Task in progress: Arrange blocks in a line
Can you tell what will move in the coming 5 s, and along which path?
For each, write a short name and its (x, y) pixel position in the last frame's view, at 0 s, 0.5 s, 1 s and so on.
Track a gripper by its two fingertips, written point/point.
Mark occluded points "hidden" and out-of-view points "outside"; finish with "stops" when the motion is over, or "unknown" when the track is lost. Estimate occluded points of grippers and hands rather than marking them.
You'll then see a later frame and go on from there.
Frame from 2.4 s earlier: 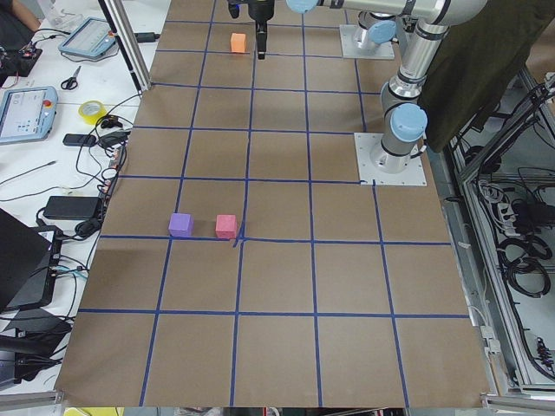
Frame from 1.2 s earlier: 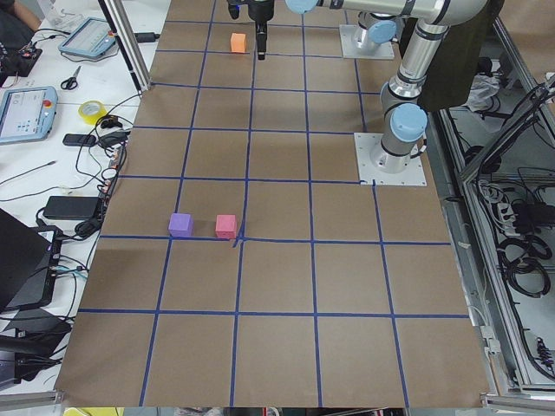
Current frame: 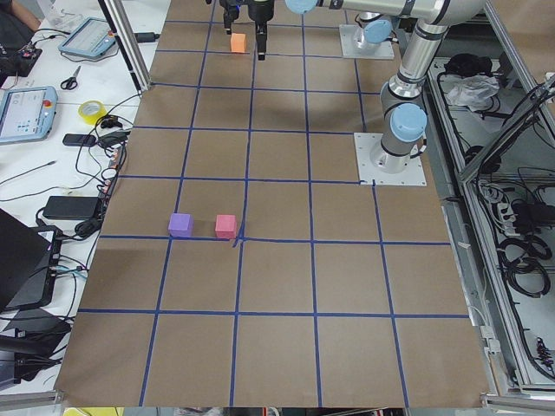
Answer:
orange block: (238, 42) (237, 43) (236, 44) (236, 52) (238, 66) (239, 81) (240, 89) stops
robot's left gripper: (261, 61)/(261, 43) (262, 61)/(261, 43) (261, 61)/(261, 43) (261, 61)/(261, 43) (261, 61)/(261, 43) (261, 61)/(261, 44) (261, 62)/(260, 45) (260, 61)/(259, 44) (257, 63)/(257, 46) (243, 73)/(244, 56) (225, 80)/(227, 63)
robot's right gripper: (230, 35)/(232, 24) (235, 48)/(237, 37) (236, 49)/(237, 43) (227, 61)/(228, 54) (227, 92)/(229, 85) (236, 97)/(238, 89) (238, 94)/(239, 86) (239, 96)/(239, 88) (237, 95)/(238, 81) (230, 62)/(232, 50) (244, 3)/outside

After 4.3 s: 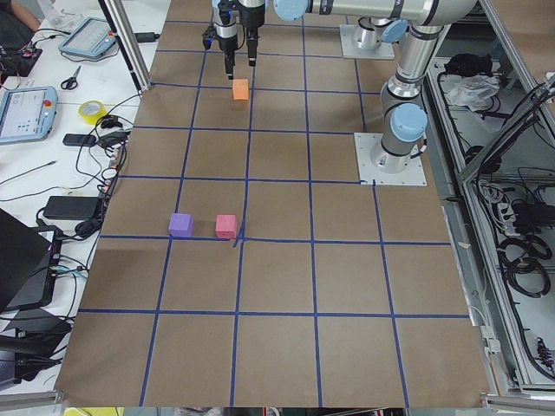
orange block: (240, 89) (240, 89) (240, 89) (240, 89) (240, 89) (238, 91) (229, 98) (221, 106) (212, 119) (203, 153) (196, 179)
robot's left gripper: (252, 67)/(252, 50) (231, 81)/(233, 64) (226, 76)/(228, 60) (234, 86)/(236, 72) (237, 95)/(238, 81) (237, 99)/(239, 86) (239, 100)/(239, 92) (225, 103)/(226, 95) (207, 126)/(208, 119) (198, 162)/(199, 153) (191, 191)/(192, 180)
robot's right gripper: (231, 80)/(233, 67) (236, 25)/(238, 14) outside outside outside outside stops

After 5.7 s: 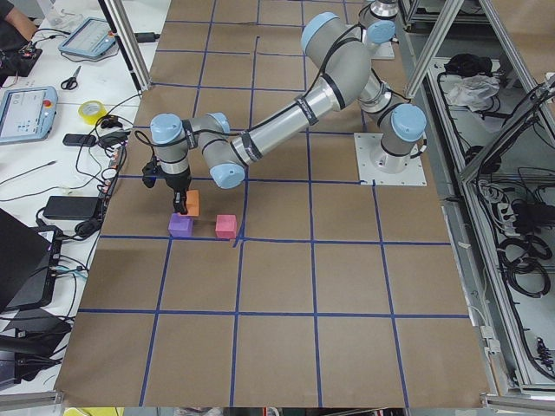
orange block: (189, 204) (193, 217) (194, 219) (196, 219) (198, 219) (200, 218) (202, 221) stops
robot's left gripper: (185, 214)/(186, 203) (189, 228)/(190, 216) (190, 229)/(192, 217) (190, 227)/(192, 215) (191, 227)/(195, 215) (195, 227)/(199, 215) (196, 230)/(200, 217) (199, 232)/(202, 220) (200, 234)/(203, 222) (201, 235)/(203, 223) (199, 235)/(204, 212)

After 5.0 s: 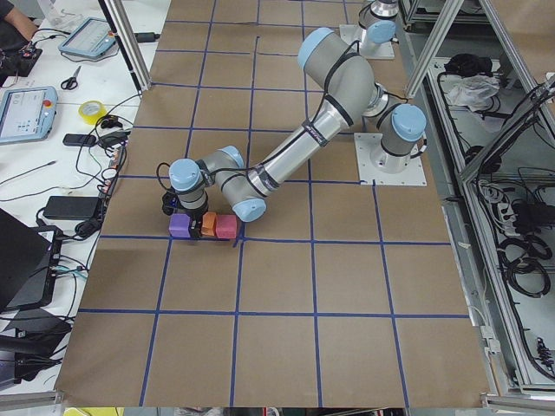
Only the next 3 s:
robot's left gripper: (199, 235)/(204, 212) (193, 227)/(199, 204) (207, 184)/(213, 160) (233, 114)/(231, 93) (251, 68)/(246, 50) (267, 59)/(261, 42) (268, 62)/(262, 46)

